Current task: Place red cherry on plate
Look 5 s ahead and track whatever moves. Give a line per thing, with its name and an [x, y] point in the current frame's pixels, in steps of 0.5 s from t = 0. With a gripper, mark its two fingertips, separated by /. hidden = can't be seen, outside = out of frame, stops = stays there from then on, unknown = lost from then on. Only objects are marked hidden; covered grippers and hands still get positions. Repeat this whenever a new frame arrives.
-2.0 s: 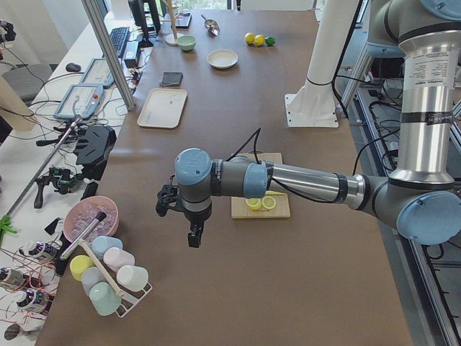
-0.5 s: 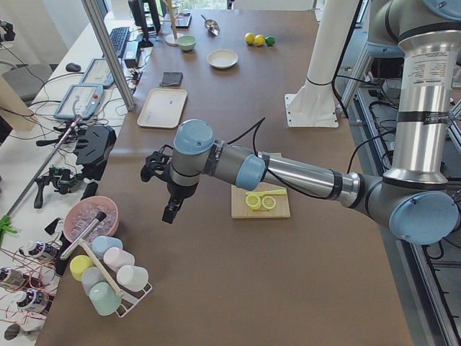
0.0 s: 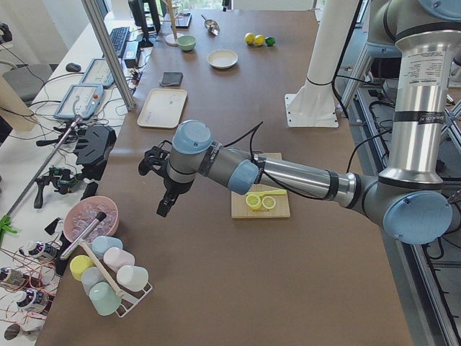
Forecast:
cream round plate: [223, 59] [223, 59] [223, 59] [222, 60] [218, 61] [215, 70] [213, 89] [219, 102] [223, 111] stops
robot's left gripper: [164, 213]/[178, 191] [169, 209]/[183, 188] [170, 209]/[184, 189] [171, 210]/[185, 189] [171, 210]/[185, 189] [171, 209]/[184, 189] [172, 206]/[185, 185] [172, 205]/[185, 184] [173, 200]/[184, 179] [191, 176]/[197, 157] [215, 172]/[221, 156]
robot's right gripper: [226, 11]/[225, 5] [222, 32]/[222, 26] [223, 48]/[224, 43] [223, 52]/[224, 49] [223, 53]/[223, 53] [218, 58]/[218, 58] [220, 82]/[221, 82] [229, 98]/[230, 98] [223, 94]/[226, 91] [211, 66]/[215, 60] [212, 35]/[214, 28]

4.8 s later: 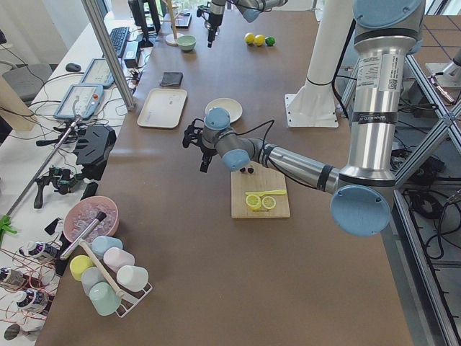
pair of dark red cherries: [246, 170] [246, 170] [246, 170] [246, 170] [246, 170] [245, 169] [241, 159] [234, 139] [227, 117] stops
robot's left gripper: [204, 170]/[210, 153] [229, 173]/[233, 158] [244, 175]/[247, 165] [249, 174]/[251, 167] [249, 174]/[251, 167] [249, 172]/[249, 171] [246, 158]/[246, 157] [233, 130]/[233, 129] [228, 111]/[228, 110] [226, 109]/[227, 104] [220, 116]/[221, 101]
robot's right gripper: [211, 46]/[214, 40] [214, 24]/[215, 17] [218, 16]/[217, 9] [218, 16]/[217, 9] [218, 16]/[217, 9] [218, 16]/[217, 9] [218, 16]/[217, 9] [220, 16]/[219, 9] [223, 15]/[223, 9] [230, 13]/[230, 7] [232, 4]/outside

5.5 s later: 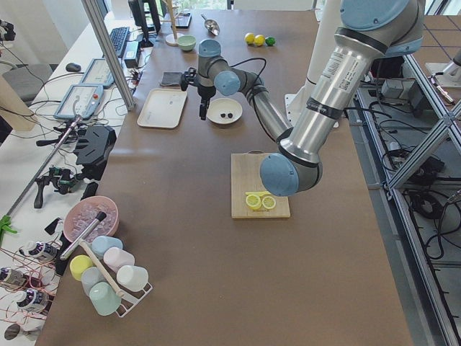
robot's left gripper: [202, 121]/[207, 107] [176, 154]/[187, 138] [172, 224]/[184, 201] [180, 251]/[191, 224] [193, 264]/[201, 237] [199, 266]/[206, 238] [200, 266]/[206, 238] [200, 266]/[206, 238] stops

